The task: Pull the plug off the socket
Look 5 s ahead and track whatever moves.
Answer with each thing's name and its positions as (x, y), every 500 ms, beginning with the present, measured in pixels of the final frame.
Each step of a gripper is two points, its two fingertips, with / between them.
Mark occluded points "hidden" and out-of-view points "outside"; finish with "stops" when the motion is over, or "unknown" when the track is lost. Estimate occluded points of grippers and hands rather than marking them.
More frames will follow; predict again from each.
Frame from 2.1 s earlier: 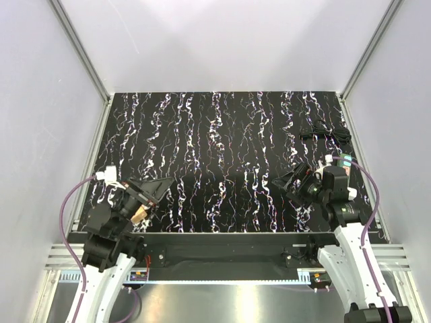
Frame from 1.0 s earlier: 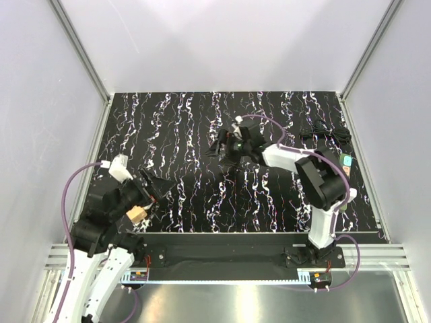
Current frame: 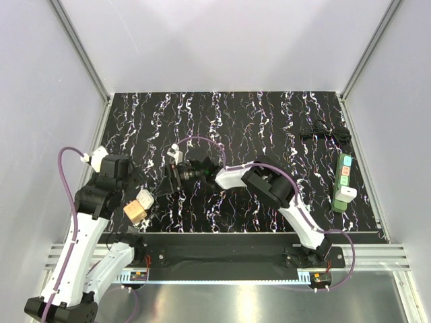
orange cube socket: (135, 211) (135, 211) (136, 211) (142, 208) (152, 203) (156, 199) stops
flat white plug: (145, 199) (144, 198) (144, 197) (150, 195) (161, 190) (165, 185) stops
robot's left gripper: (120, 191)/(141, 176) (121, 191)/(142, 176) (127, 192)/(148, 177) (133, 193)/(152, 179) (148, 194)/(166, 182) (158, 191)/(160, 189) (156, 191)/(157, 190) (154, 194)/(155, 194) (153, 194)/(153, 194) stops
robot's right gripper: (155, 195)/(163, 192) (149, 203)/(155, 200) (144, 201)/(149, 200) (149, 202)/(151, 202) (160, 192)/(162, 191) (164, 188)/(167, 187) (162, 191)/(169, 187) (160, 192)/(167, 187) (159, 192)/(166, 187) stops

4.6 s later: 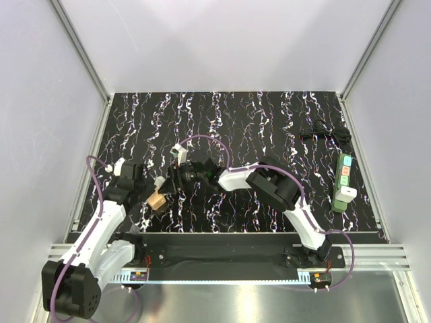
robot's left gripper: (153, 190)/(153, 190) (153, 191)/(153, 191) (153, 191)/(153, 191) (145, 201)/(160, 186) (145, 208)/(160, 193) (146, 206)/(160, 192) stops
robot's right gripper: (159, 192)/(165, 188) (158, 189)/(163, 186) (166, 182)/(169, 182) (165, 183)/(169, 182) (165, 183)/(169, 182) (165, 185)/(169, 183) (164, 186)/(168, 185) (163, 187)/(167, 186) stops

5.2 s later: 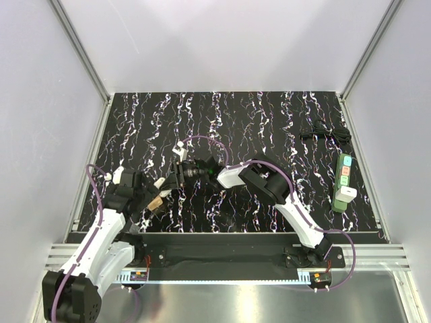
flat white plug: (162, 187) (162, 186) (162, 186) (163, 183) (166, 183) (170, 182) (179, 176) (190, 169) (190, 159) stops
robot's left gripper: (145, 204)/(157, 192) (146, 203)/(156, 193) (146, 203)/(156, 193) (146, 200)/(156, 191) (149, 200)/(159, 190) (152, 198)/(161, 189) (145, 198)/(155, 188) (142, 201)/(152, 191) (138, 205)/(154, 190) (144, 191)/(161, 176) (162, 203)/(177, 190)
robot's right gripper: (160, 190)/(164, 189) (160, 190)/(164, 189) (161, 190)/(163, 190) (162, 188)/(163, 188) (166, 187)/(167, 187) (169, 186)/(170, 186) (182, 175)/(183, 175) (187, 174)/(189, 175) (188, 161)/(190, 162) (184, 160)/(195, 159) (208, 172)/(224, 170)

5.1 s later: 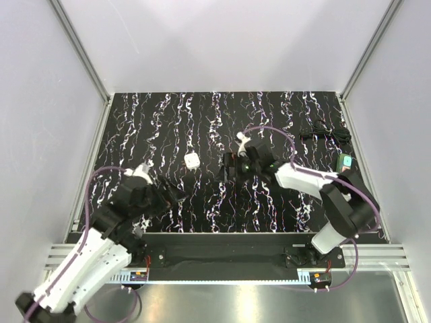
green power strip: (343, 182) (343, 182) (343, 182) (343, 182) (343, 182) (343, 182) (343, 182) (342, 183) (335, 181) (322, 176) (311, 172)
white cube plug: (346, 194) (346, 194) (346, 194) (346, 194) (346, 194) (346, 194) (346, 194) (344, 194) (334, 191) (319, 185) (307, 181)
robot's left gripper: (171, 205)/(187, 194) (203, 185)/(224, 182) (234, 167)/(254, 166) (227, 176)/(246, 182) (238, 159)/(255, 169) (241, 165)/(256, 177) (238, 168)/(253, 180) (237, 166)/(252, 178) (236, 167)/(251, 179) (237, 165)/(252, 177) (240, 164)/(255, 176)
robot's right gripper: (216, 178)/(232, 177) (241, 173)/(259, 175) (272, 171)/(290, 179) (284, 172)/(304, 183) (331, 155)/(349, 172) (340, 152)/(359, 167) (335, 162)/(353, 176) (333, 170)/(350, 182) (336, 174)/(347, 182) (315, 167)/(324, 174) (309, 165)/(318, 173)

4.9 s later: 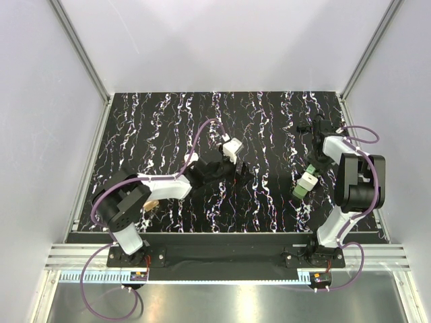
green power strip: (312, 172) (309, 171) (302, 168) stops
white cube plug: (308, 181) (304, 179) (294, 175) (295, 176) (295, 176) (296, 175) (296, 174) (296, 174) (294, 174) hidden hidden
robot's left gripper: (239, 163)/(254, 176) (255, 169)/(269, 186) (280, 163)/(294, 181) (286, 168)/(298, 187) (295, 164)/(307, 183) (294, 168)/(306, 186) (297, 168)/(306, 182) (298, 168)/(306, 180) (297, 169)/(305, 180) (294, 167)/(303, 177) (290, 166)/(300, 175)
robot's right gripper: (310, 165)/(319, 173) (300, 158)/(315, 172) (294, 156)/(310, 169) (299, 159)/(310, 170) stops

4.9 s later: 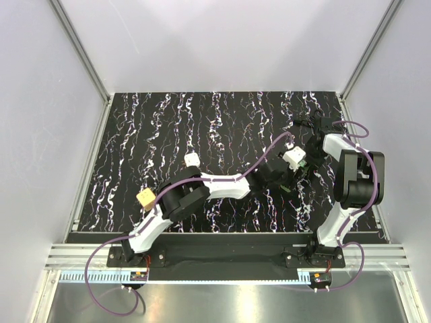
robot's left gripper: (291, 167)/(301, 175) (288, 168)/(298, 177) (289, 168)/(298, 177) (286, 166)/(296, 174) (289, 169)/(298, 179) (286, 166)/(296, 173) (300, 156)/(311, 166) (273, 143)/(285, 151) (233, 130)/(246, 133) (215, 137)/(228, 138) (207, 145)/(219, 145)
robot's right gripper: (301, 162)/(310, 168) (299, 162)/(308, 169) (299, 163)/(307, 170) (299, 163)/(307, 170) (298, 164)/(306, 171) (298, 163)/(307, 170) (300, 163)/(309, 169) (300, 163)/(309, 169) (298, 158)/(314, 169) (297, 156)/(315, 167) (301, 153)/(320, 164)

